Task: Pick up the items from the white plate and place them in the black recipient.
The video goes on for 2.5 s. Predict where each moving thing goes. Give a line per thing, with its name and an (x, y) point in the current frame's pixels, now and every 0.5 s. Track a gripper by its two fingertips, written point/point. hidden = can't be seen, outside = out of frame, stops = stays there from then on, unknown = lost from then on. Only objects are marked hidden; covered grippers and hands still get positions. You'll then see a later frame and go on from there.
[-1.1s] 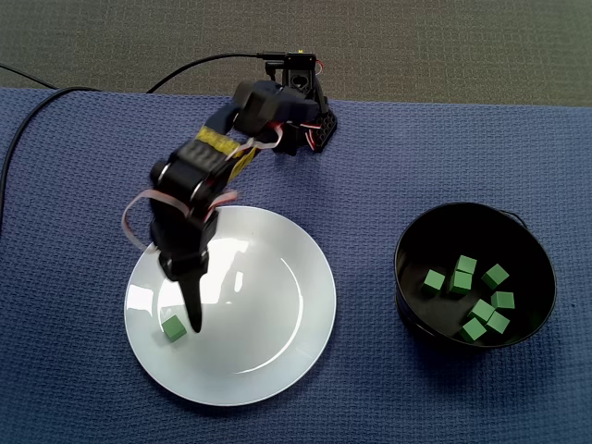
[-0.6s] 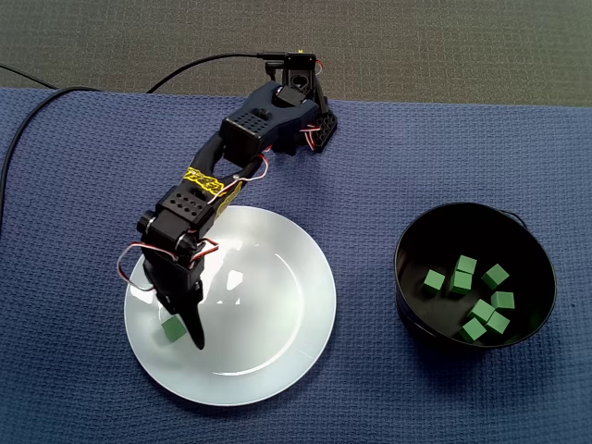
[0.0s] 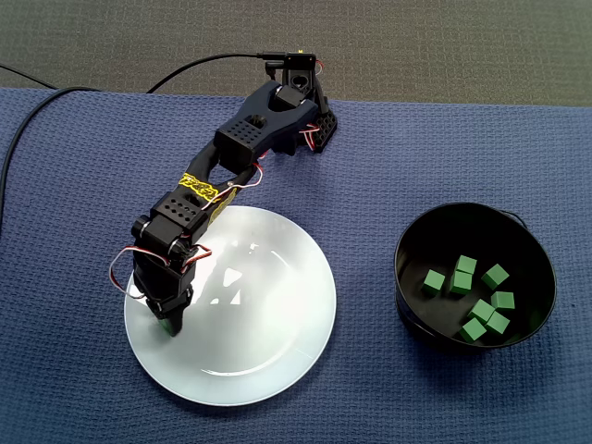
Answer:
green cube: (170, 325) (154, 264) (349, 211) (478, 215) (469, 255) (461, 295)
gripper: (157, 313)/(162, 325) (142, 290)/(142, 293) (340, 188)/(342, 187) (468, 285)/(472, 286) (437, 236)/(490, 232) (300, 173)/(332, 174)

